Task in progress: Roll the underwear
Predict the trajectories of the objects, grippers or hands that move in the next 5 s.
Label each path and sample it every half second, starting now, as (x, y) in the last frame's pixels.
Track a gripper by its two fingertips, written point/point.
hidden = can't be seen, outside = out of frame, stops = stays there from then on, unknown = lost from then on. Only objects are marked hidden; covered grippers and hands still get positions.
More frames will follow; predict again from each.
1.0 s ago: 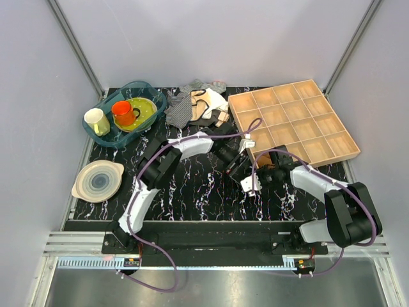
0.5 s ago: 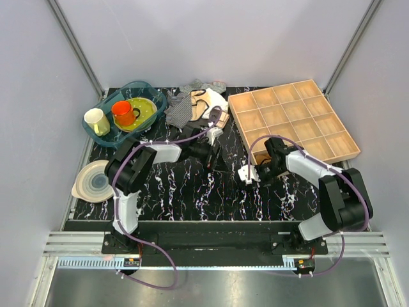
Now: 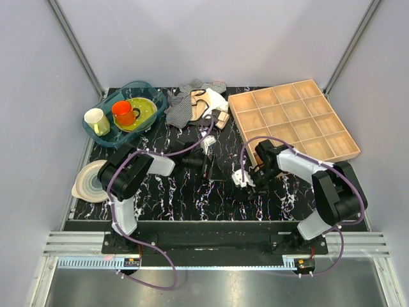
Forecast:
black underwear: (239, 188) (242, 190) (243, 191) (244, 192) (245, 192) (245, 191) (242, 189) (238, 182) (270, 160) (289, 151) (292, 157)
robot's left gripper: (219, 174)/(227, 179) (236, 187)/(242, 195) (237, 189)/(242, 194) (239, 192)/(241, 194) (240, 192)/(242, 194) (240, 192)/(242, 194) (239, 191)/(242, 194) (211, 175)/(223, 183) (191, 160)/(205, 170) (177, 157)/(192, 171) (177, 160)/(192, 173)
robot's right gripper: (249, 198)/(246, 194) (248, 197)/(246, 193) (247, 197)/(246, 193) (249, 202)/(245, 191) (250, 198)/(247, 183) (249, 197)/(247, 183) (247, 194)/(247, 193) (244, 189)/(244, 189) (266, 155)/(266, 155) (295, 153)/(295, 153) (293, 160)/(294, 160)

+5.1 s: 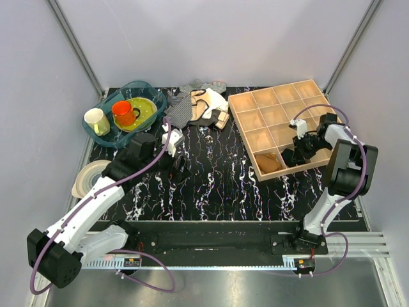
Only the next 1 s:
robot's right gripper: (293, 160)/(293, 159) (294, 157)/(303, 151) (297, 139)/(299, 137)

